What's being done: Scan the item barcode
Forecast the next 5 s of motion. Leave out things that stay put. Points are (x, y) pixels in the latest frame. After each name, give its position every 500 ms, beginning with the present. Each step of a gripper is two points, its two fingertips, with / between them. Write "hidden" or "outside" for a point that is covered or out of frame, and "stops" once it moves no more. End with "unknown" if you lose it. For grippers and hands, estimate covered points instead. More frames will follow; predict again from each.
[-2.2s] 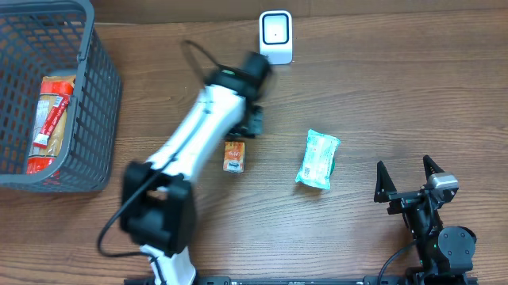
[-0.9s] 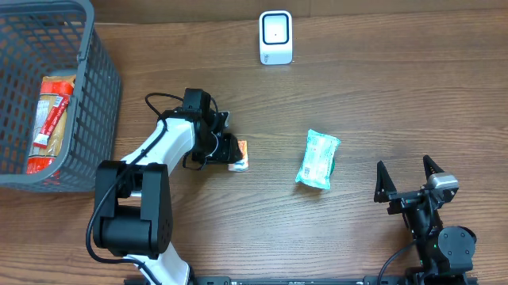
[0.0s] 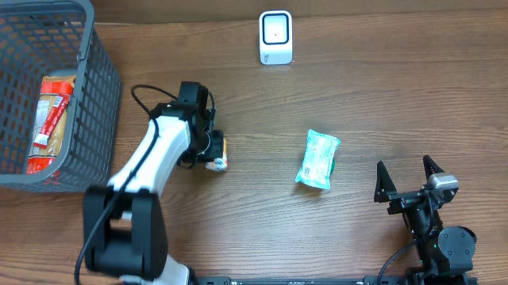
small orange packet: (217, 155) hidden (217, 158) hidden (217, 160) (217, 160) (221, 159) (239, 157) (277, 162) stops
robot's left gripper: (213, 157)/(213, 157) (213, 156)/(213, 156) (211, 161)/(215, 162) (206, 159)/(223, 165) (210, 153)/(237, 156) (210, 164)/(232, 165) (221, 163)/(224, 163) (238, 161)/(240, 161) (275, 166)/(280, 166) (270, 167)/(289, 167) (268, 143)/(288, 143)

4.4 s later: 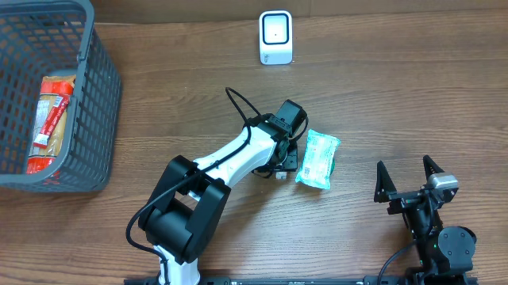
teal wipes packet: (318, 159) (318, 159) (318, 159) (318, 160) (321, 162) (320, 160) (317, 158) (314, 155) (289, 157) (263, 159) (251, 165)
robot's left gripper: (273, 166)/(288, 166) (269, 149)/(289, 149) (274, 129)/(301, 132) (294, 141)/(316, 148) (296, 154)/(316, 160) (301, 154)/(317, 159) (316, 160)/(316, 160) (308, 151)/(308, 151) (265, 133)/(265, 133) (240, 138)/(241, 138) (242, 167)/(243, 167)

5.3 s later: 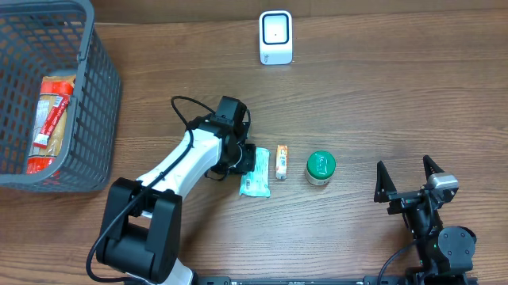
small orange packet: (281, 162) (281, 162) (281, 162) (281, 162) (281, 162) (282, 162) (283, 162) (288, 160) (294, 159) (299, 158) (299, 158)
teal wipes packet: (256, 172) (261, 169) (261, 169) (261, 169) (261, 169) (263, 168) (265, 168) (270, 167) (274, 166) (279, 165) (279, 165)
robot's left gripper: (247, 169)/(247, 169) (251, 165)/(252, 165) (255, 163)/(256, 163) (257, 165)/(259, 165) (266, 165)/(266, 165) (242, 163)/(243, 163) (247, 174)/(248, 174) (258, 170)/(261, 170) (256, 163)/(259, 162) (259, 162)/(262, 162) (209, 84)/(215, 83)

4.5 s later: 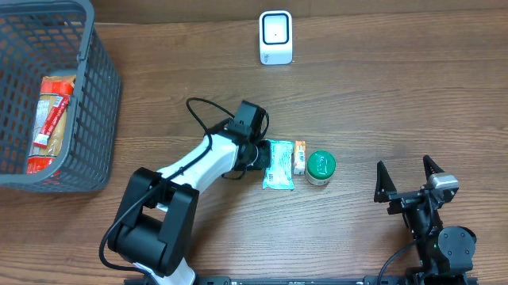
long orange spaghetti pack: (50, 130) (50, 130) (50, 130) (50, 130) (50, 130) (50, 130) (50, 129) (45, 109) (35, 76) (108, 80) (182, 98)
thin red stick sachet: (51, 121) (51, 121) (51, 121) (51, 121) (51, 121) (51, 121) (49, 118) (43, 96) (33, 63) (109, 62) (186, 80)
robot's left gripper: (259, 162)/(262, 162) (209, 84)/(215, 83) (44, 64)/(89, 43) outside/(37, 81) (29, 127)/(64, 106) (19, 138)/(54, 119) (41, 140)/(70, 126) (57, 128)/(61, 126) (32, 77)/(36, 74) (37, 42)/(42, 39) (192, 105)/(196, 104)

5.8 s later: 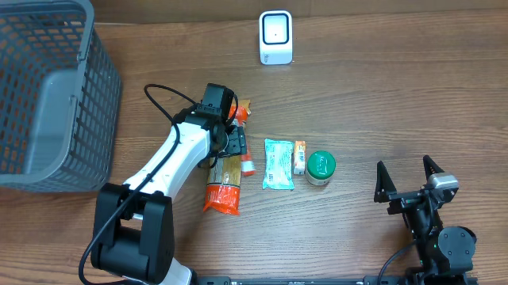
thin red stick sachet: (245, 148) (260, 147) stops
robot's left gripper: (211, 152)/(239, 147) (205, 141)/(237, 135) (144, 131)/(180, 113) stops
robot's right gripper: (382, 163)/(424, 157) (382, 163)/(424, 157) (382, 163)/(424, 157) (382, 163)/(424, 157) (382, 163)/(424, 157) (382, 163)/(424, 157) (382, 163)/(424, 157) (379, 165)/(419, 160) (423, 156)/(475, 154) (405, 137)/(454, 149) (358, 116)/(394, 131)

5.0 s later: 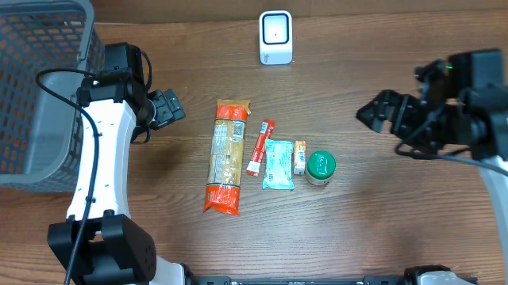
green-lidded jar: (321, 168) (321, 168) (321, 168) (321, 168) (321, 166) (322, 163) (323, 160) (326, 157) stops
robot's right gripper: (358, 116)/(394, 131) (320, 146)/(363, 155) (308, 156)/(350, 163) (306, 162)/(345, 169) (310, 162)/(338, 167) (312, 166)/(338, 170) (312, 153)/(343, 157) (309, 151)/(346, 151) (314, 148)/(348, 147) (314, 152)/(347, 148) (317, 158)/(348, 152)

